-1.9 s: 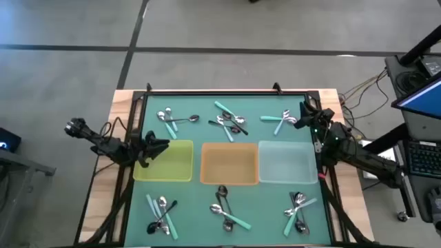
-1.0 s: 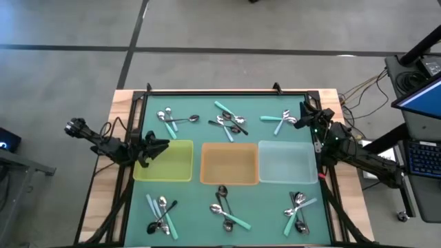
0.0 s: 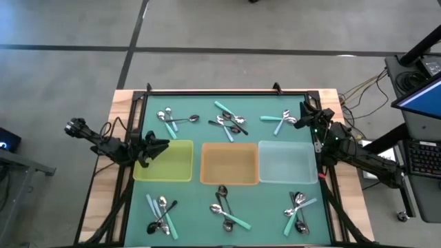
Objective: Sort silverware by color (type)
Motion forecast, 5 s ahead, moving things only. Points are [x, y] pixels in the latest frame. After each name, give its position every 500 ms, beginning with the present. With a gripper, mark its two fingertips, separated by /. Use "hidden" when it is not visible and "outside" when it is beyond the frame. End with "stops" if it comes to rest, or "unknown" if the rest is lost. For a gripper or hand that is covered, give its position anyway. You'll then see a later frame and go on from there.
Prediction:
robot's right gripper: [297, 103]/[300, 102] [298, 103]/[302, 102] [298, 103]/[302, 101] [298, 104]/[302, 101] [299, 102]/[301, 102] [298, 100]/[299, 101] [290, 101]/[292, 101] [295, 115]/[299, 114] [294, 127]/[298, 127] [279, 125]/[282, 126] [279, 129]/[282, 130]

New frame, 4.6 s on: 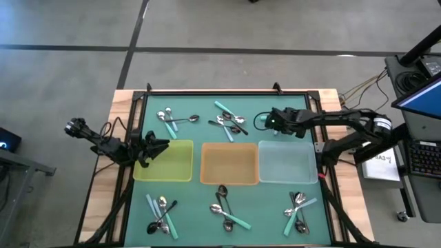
blue-handled spoon: [282, 122] [274, 124] [266, 125] [262, 133] [277, 163] [276, 163] hidden [276, 158] stops
green-handled spoon: [230, 216] [230, 216] [230, 216] [230, 216] [230, 216] [230, 216] [230, 216] [230, 216] [230, 216] [230, 216] [226, 191]
robot's left gripper: [170, 142]/[169, 145] [170, 142]/[169, 145] [172, 145]/[171, 148] [172, 146]/[172, 149] [173, 147]/[173, 150] [176, 150]/[176, 154] [176, 150]/[176, 154] [171, 144]/[170, 147] stops
robot's right gripper: [278, 126]/[282, 127] [280, 130]/[282, 131] [275, 118]/[276, 119] [259, 149]/[260, 149] [281, 170]/[282, 170] [273, 173]/[280, 169] [253, 191]/[258, 185] [249, 208]/[252, 201] [236, 226]/[239, 218] [238, 224]/[240, 218] [233, 219]/[234, 217]

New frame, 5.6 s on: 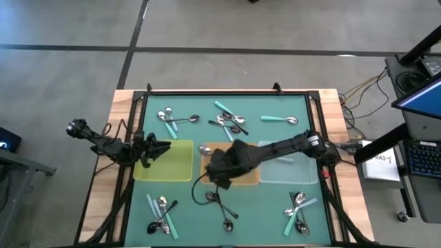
green-handled spoon: [219, 156] [232, 160] stops
black spoon: [220, 204] [220, 204] [220, 204] [220, 204] [220, 204] [218, 205] [212, 202] [201, 192] [187, 173] [187, 154] [185, 139]
robot's left gripper: [171, 144]/[170, 147] [171, 144]/[170, 147] [171, 144]/[170, 147] [171, 144]/[170, 147] [171, 144]/[170, 147] [171, 144]/[170, 147] [171, 146]/[170, 149] [172, 155]/[170, 158] [170, 157]/[167, 159] [172, 147]/[172, 148] [173, 142]/[173, 146]
robot's right gripper: [228, 163]/[229, 161] [236, 168]/[240, 161] [226, 204]/[231, 198] [227, 211]/[232, 205] [227, 207]/[231, 202] [229, 207]/[229, 206] [218, 207]/[218, 207] [207, 192]/[207, 192] [194, 174]/[194, 174] [202, 154]/[203, 154] [189, 140]/[189, 140]

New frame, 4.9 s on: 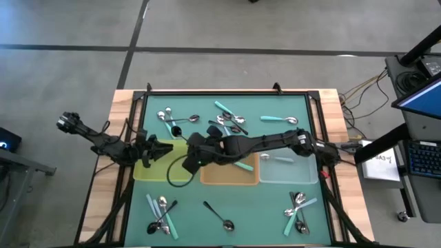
black spoon: [187, 141] [179, 137] [172, 138] [170, 138] [170, 138] [160, 141] [150, 145] [143, 149] [159, 159] [166, 163] [166, 163]
robot's left gripper: [174, 146]/[173, 148] [171, 135]/[171, 140] [172, 134]/[172, 137] [172, 135]/[172, 136] [172, 135]/[172, 135] [171, 134]/[171, 134] [161, 151]/[161, 151] [150, 154]/[150, 155] [157, 158]/[158, 161] [163, 158]/[164, 164] [164, 153]/[165, 159]
robot's right gripper: [192, 143]/[192, 143] [183, 136]/[184, 135] [177, 139]/[177, 139] [177, 141]/[177, 141] [177, 141]/[177, 141] [192, 141]/[194, 136] [233, 162]/[237, 156] [249, 191]/[253, 187] [269, 209]/[272, 205] [284, 225]/[288, 222] [282, 235]/[288, 235]

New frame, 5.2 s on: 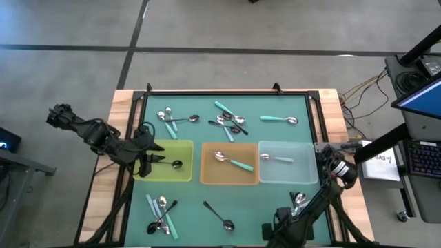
green-handled spoon: [294, 214] [295, 212] [287, 209] [271, 207] [235, 160] [225, 158] [225, 171] stops
robot's left gripper: [165, 151]/[166, 157] [164, 150]/[165, 157] [165, 149]/[166, 155] [166, 149]/[167, 155] [168, 148]/[170, 154] [168, 150]/[170, 156] [160, 171]/[161, 176] [160, 195]/[162, 200] [165, 210]/[168, 215] [156, 214]/[160, 219] [158, 213]/[161, 218]
robot's right gripper: [284, 232]/[289, 232] [288, 228]/[293, 228] [286, 227]/[288, 227] [270, 224]/[271, 224] [238, 169]/[239, 168] [236, 170]/[238, 166] [237, 179]/[241, 174] [243, 192]/[246, 186] [254, 196]/[256, 188] stops

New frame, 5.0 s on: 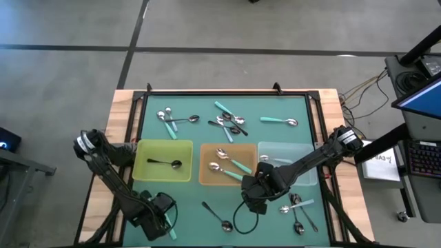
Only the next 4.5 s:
black spoon: [159, 218] [159, 218] [163, 215] [167, 208] [164, 179] [161, 158] [160, 154] stops
green-handled spoon: [167, 217] [167, 217] [174, 215] [180, 212] stops
robot's left gripper: [157, 213]/[161, 218] [159, 212]/[162, 215] [168, 211]/[170, 214] [167, 214]/[167, 214] [166, 194]/[166, 194] [162, 161]/[162, 161] [170, 170]/[172, 174] [181, 212]/[179, 218] [186, 218]/[184, 223] [185, 216]/[183, 220]
robot's right gripper: [254, 193]/[255, 185] [253, 193]/[255, 185] [253, 193]/[255, 185] [254, 193]/[255, 185] [253, 190]/[254, 183] [248, 180]/[251, 173] stops

